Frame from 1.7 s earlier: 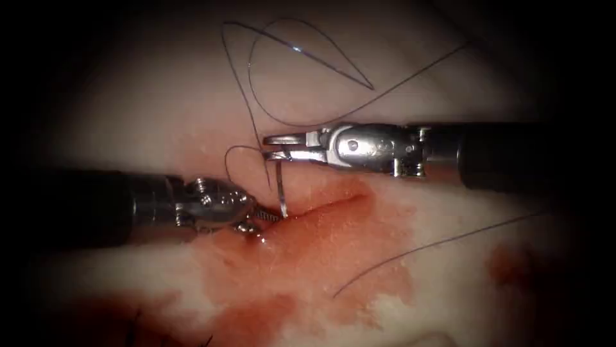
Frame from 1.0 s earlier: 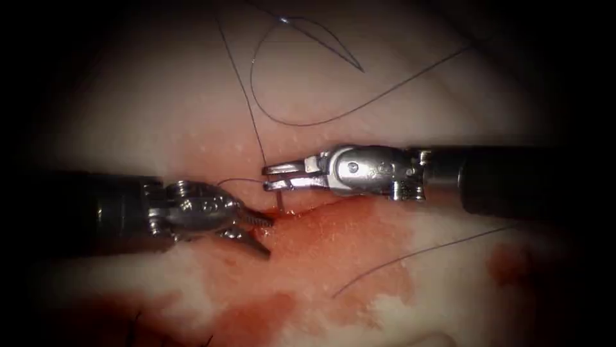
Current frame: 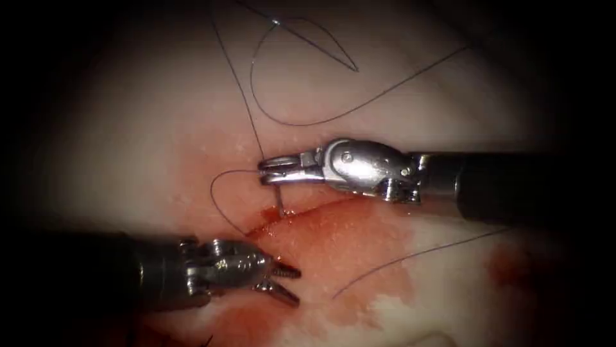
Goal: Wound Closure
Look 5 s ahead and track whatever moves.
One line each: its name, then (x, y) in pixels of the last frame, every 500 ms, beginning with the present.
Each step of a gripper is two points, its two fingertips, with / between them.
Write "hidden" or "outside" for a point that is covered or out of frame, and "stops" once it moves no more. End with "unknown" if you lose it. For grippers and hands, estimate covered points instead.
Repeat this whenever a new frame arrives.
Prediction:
curved suture needle: (280, 203) (285, 207) (286, 209) (287, 206) (286, 200) (286, 208) (286, 211) (288, 215) (289, 220) (291, 224) (290, 229)
left gripper: (300, 275)/(298, 304) (299, 277)/(298, 304) (284, 281)/(283, 304) (283, 284)/(281, 306) (285, 285)/(283, 307) (284, 285)/(284, 307) (284, 286)/(284, 308) (286, 287)/(286, 309) (285, 289)/(285, 310) stops
right gripper: (259, 166)/(261, 179) (259, 164)/(262, 179) (259, 168)/(261, 182) (260, 164)/(262, 179) (261, 157)/(262, 170) (263, 168)/(263, 181) (262, 171)/(263, 183) (261, 172)/(262, 185) (262, 179)/(264, 192) (267, 185)/(268, 199) (265, 193)/(265, 205)

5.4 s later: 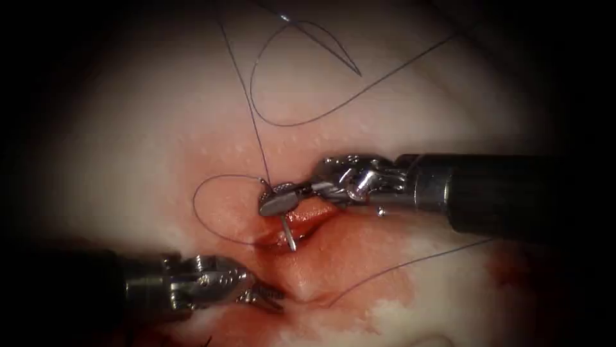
curved suture needle: (288, 233) (290, 238) (290, 242) (293, 242) (296, 243) (297, 237) (299, 234) (297, 233) (293, 238) (297, 258) (313, 294)
left gripper: (285, 295)/(283, 310) (284, 298)/(282, 312) (283, 297)/(282, 310) (282, 289)/(280, 304) (280, 281)/(279, 298) (312, 275)/(310, 303) (315, 264)/(315, 297) (322, 255)/(323, 294) (332, 259)/(333, 275) (332, 270)/(335, 284) (348, 314)/(351, 332)
right gripper: (260, 200)/(261, 212) (263, 206)/(265, 219) (265, 208)/(267, 224) (272, 202)/(276, 225) (279, 195)/(286, 226) (299, 185)/(307, 218) (299, 189)/(307, 224) (297, 191)/(304, 225) (296, 192)/(303, 226) (300, 187)/(308, 221) (300, 189)/(308, 224)

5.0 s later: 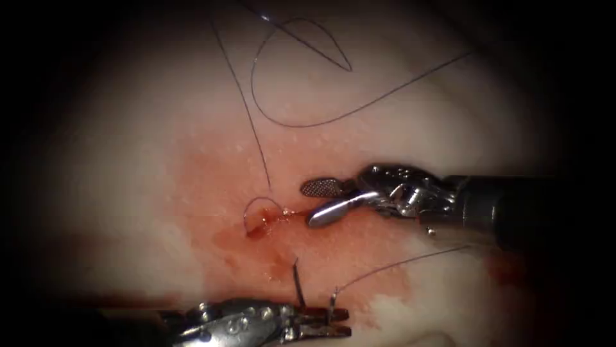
curved suture needle: (313, 294) (286, 287) (259, 262) (206, 205) (169, 164) (166, 159) (186, 170) (179, 164) (137, 140) (135, 140) (131, 141)
blue suture thread: (336, 129) (337, 130) (337, 130) (338, 130) (333, 131) (332, 132) (333, 144) (329, 157) (323, 154) (323, 158) (321, 169)
left gripper: (348, 314)/(351, 332) (321, 311)/(322, 331) (297, 285)/(298, 307) (244, 224)/(247, 248) (206, 180)/(209, 204) (203, 173)/(207, 197) (221, 187)/(224, 210) (212, 182)/(216, 203) (169, 152)/(174, 174) (167, 153)/(172, 174) (161, 153)/(165, 173)
right gripper: (300, 189)/(308, 224) (302, 215)/(303, 225) (293, 222)/(294, 231) (291, 218)/(293, 233) (293, 221)/(296, 259) (291, 243)/(295, 271) (301, 279)/(303, 289) (307, 286)/(310, 311) (301, 247)/(302, 288) (293, 253)/(294, 288) (314, 265)/(317, 310)

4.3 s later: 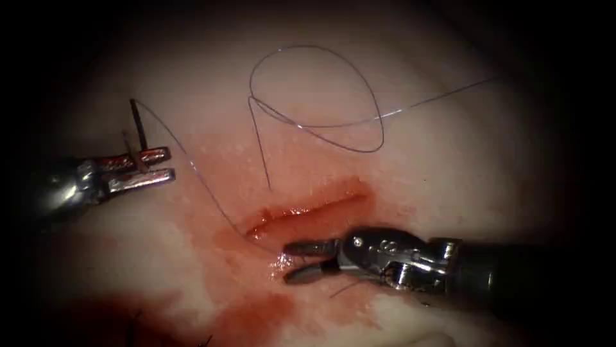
curved suture needle: (137, 140) (133, 141) (129, 141) (126, 141) (125, 140) (134, 144) (146, 149) stops
blue suture thread: (323, 154) (322, 165) (320, 175) (319, 181) (319, 180) (291, 210) (256, 245) (270, 219) (274, 205) stops
left gripper: (169, 152)/(174, 174) (163, 153)/(168, 174) (157, 154)/(162, 173) (153, 154)/(158, 172) (153, 153)/(158, 171) (163, 158)/(167, 176) (175, 165)/(180, 184) stops
right gripper: (284, 249)/(285, 280) (306, 260)/(308, 301) (328, 272)/(331, 323) (331, 275)/(334, 322) (307, 267)/(309, 286) outside outside (327, 262)/(327, 318) (310, 250)/(307, 300) (321, 253)/(318, 303) (309, 257)/(308, 287)

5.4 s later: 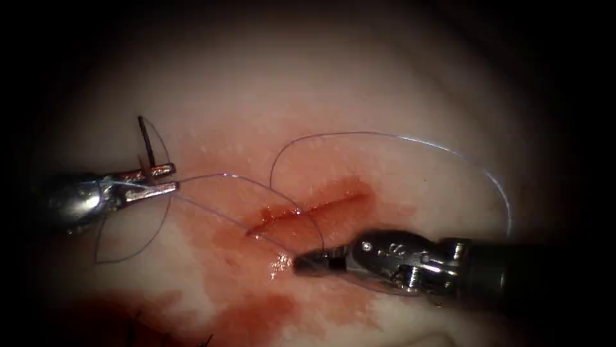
blue suture thread: (271, 202) (266, 212) (262, 217) (268, 205) (272, 207) (275, 212) (314, 227) (313, 218) (313, 210) (289, 179) (249, 134)
right gripper: (294, 260)/(295, 269) (311, 308)/(315, 312) (335, 328)/(344, 346) (330, 276)/(333, 324) (341, 288)/(342, 320) (359, 313)/(361, 323) (382, 311)/(398, 346) (359, 300)/(368, 324) (336, 290)/(339, 302) outside outside

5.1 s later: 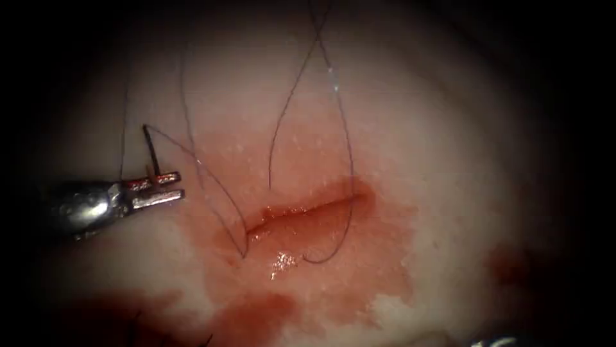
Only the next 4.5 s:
blue suture thread: (241, 125) (241, 124) (243, 124) (238, 127) (244, 135) (251, 143) (247, 155) (258, 152) (264, 147) (253, 149)
right gripper: outside (346, 276)/(353, 326) (340, 252)/(336, 300) (365, 269)/(364, 311) (360, 298)/(361, 326) (356, 328)/(358, 340) outside (362, 260)/(367, 313) (332, 256)/(335, 303) (308, 265)/(309, 281)

